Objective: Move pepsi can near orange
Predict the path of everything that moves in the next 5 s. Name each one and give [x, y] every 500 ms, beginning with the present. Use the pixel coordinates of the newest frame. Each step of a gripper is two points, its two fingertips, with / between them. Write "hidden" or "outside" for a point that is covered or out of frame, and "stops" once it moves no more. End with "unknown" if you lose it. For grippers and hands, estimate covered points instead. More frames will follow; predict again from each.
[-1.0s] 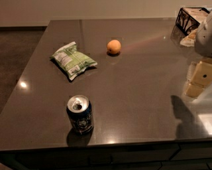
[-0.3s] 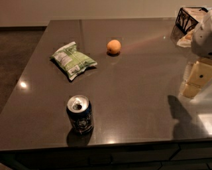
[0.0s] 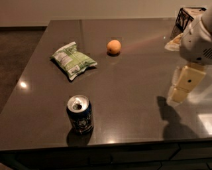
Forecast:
blue pepsi can: [80, 115] [80, 115] [80, 115] [80, 115] [80, 115] [80, 115] [78, 116] [88, 102] [102, 83] [110, 69] [115, 61]
robot gripper: [165, 47]/[171, 103] [136, 58]/[143, 119] [111, 68]/[118, 136] [94, 75]/[101, 144] [85, 79]/[91, 147] [80, 86]/[85, 139] [76, 96]/[78, 125] [86, 83]/[86, 108] [102, 66]/[100, 86] [110, 54]/[107, 71] [114, 47]/[111, 62]

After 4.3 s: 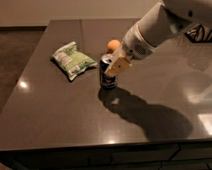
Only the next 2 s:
blue pepsi can: [109, 72] [113, 64] [118, 55] [121, 49] [123, 48]
robot gripper: [109, 56]/[106, 74] [113, 49]/[110, 65] [117, 43]/[114, 56] [121, 38]/[117, 49] [122, 37]/[118, 48]

